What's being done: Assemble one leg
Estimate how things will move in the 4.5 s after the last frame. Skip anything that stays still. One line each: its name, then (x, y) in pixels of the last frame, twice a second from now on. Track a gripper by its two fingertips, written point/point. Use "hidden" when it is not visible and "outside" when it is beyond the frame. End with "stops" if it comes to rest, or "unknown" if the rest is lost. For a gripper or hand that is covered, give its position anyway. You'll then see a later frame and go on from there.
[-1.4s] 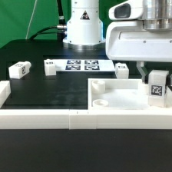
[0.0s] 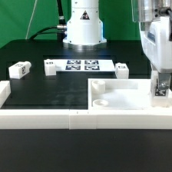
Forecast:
gripper: (159, 82)/(163, 87) (151, 80)/(170, 88) (142, 81)/outside (142, 85)/outside (147, 85)/(168, 84) (150, 85)/(165, 85) (150, 84)/(164, 87) (156, 84)/(161, 88) (160, 83)/(159, 88) (156, 81)/(161, 90)

